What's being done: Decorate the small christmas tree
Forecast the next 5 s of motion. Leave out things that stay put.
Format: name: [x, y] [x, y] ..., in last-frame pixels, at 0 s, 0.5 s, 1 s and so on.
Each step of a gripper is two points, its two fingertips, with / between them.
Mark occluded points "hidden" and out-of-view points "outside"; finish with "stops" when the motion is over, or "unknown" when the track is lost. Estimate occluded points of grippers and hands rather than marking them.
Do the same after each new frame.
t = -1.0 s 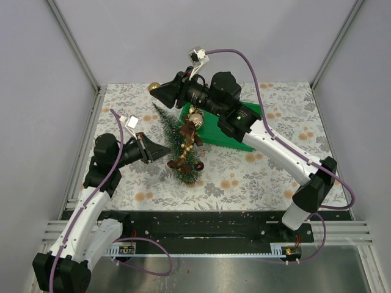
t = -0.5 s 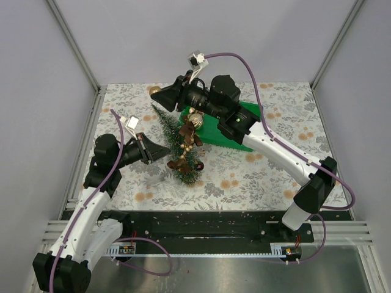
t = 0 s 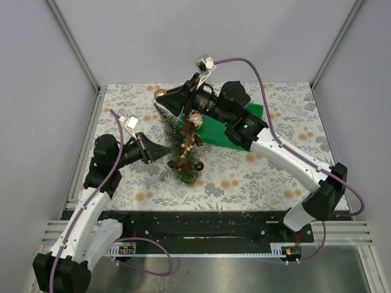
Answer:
small gold ball ornament: [160, 95] [155, 93] [153, 93] [156, 93] [161, 97] [167, 105] [171, 113] [172, 111] [188, 88] [212, 95] hidden
small green Christmas tree: [179, 148] [179, 148] [179, 148] [180, 148] [181, 149] [182, 149] [181, 149] [180, 147] [191, 136] [204, 138] [204, 138]
dark red ball ornament: [199, 165] [199, 165] [199, 165] [199, 166] [199, 168] [198, 172] [198, 170] [200, 164] [207, 155] [228, 152] [255, 162]
brown ribbon decoration with gold berries: [186, 145] [186, 145] [186, 145] [187, 146] [187, 148] [186, 151] [185, 149] [187, 145] [197, 136] hidden [222, 126]
robot's left gripper: [171, 149]/[171, 149] [171, 149]/[171, 149] [171, 149]/[171, 149] [171, 150]/[171, 150] [171, 150]/[171, 150] [171, 150]/[171, 150] [171, 150]/[171, 150] [171, 150]/[171, 150] [166, 145]/[171, 147] [162, 150]/[170, 153] [158, 146]/[170, 151]
robot's right gripper: [157, 98]/[163, 93] [150, 96]/[156, 90] [150, 96]/[156, 91] [153, 98]/[159, 92] [155, 99]/[161, 93] [164, 115]/[171, 109] [165, 116]/[175, 106] [170, 115]/[182, 103] [184, 113]/[198, 101] [191, 114]/[206, 103] [202, 107]/[218, 104]

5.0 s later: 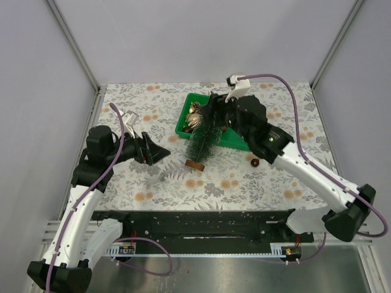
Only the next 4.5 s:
small gold ball ornament: hidden hidden hidden hidden hidden [180, 95] [172, 102] [165, 105] [168, 109] [169, 107]
small green Christmas tree: [204, 138] [204, 138] [204, 138] [204, 138] [202, 134] [199, 131] [196, 134] stops
dark red ball ornament: [255, 162] hidden [265, 148] [270, 153] [270, 151] stops
brown ribbon decoration with gold berries: [222, 126] [222, 126] [222, 126] [222, 126] [215, 121] [208, 118] [208, 122] stops
robot's left gripper: [158, 146]/[170, 151] [158, 145]/[170, 149] [158, 145]/[170, 149] [158, 145]/[169, 149] [158, 145]/[169, 149] [158, 145]/[169, 149] [158, 145]/[169, 149] [157, 145]/[169, 149] [155, 145]/[169, 150] [142, 141]/[160, 149]
robot's right gripper: [201, 108]/[217, 105] [200, 108]/[212, 108] [207, 115]/[212, 115] [210, 115]/[210, 115] [212, 111]/[212, 111] [200, 135]/[200, 135] [202, 145]/[202, 144] [204, 144]/[205, 144] [204, 144]/[212, 141] [221, 148]/[242, 143]

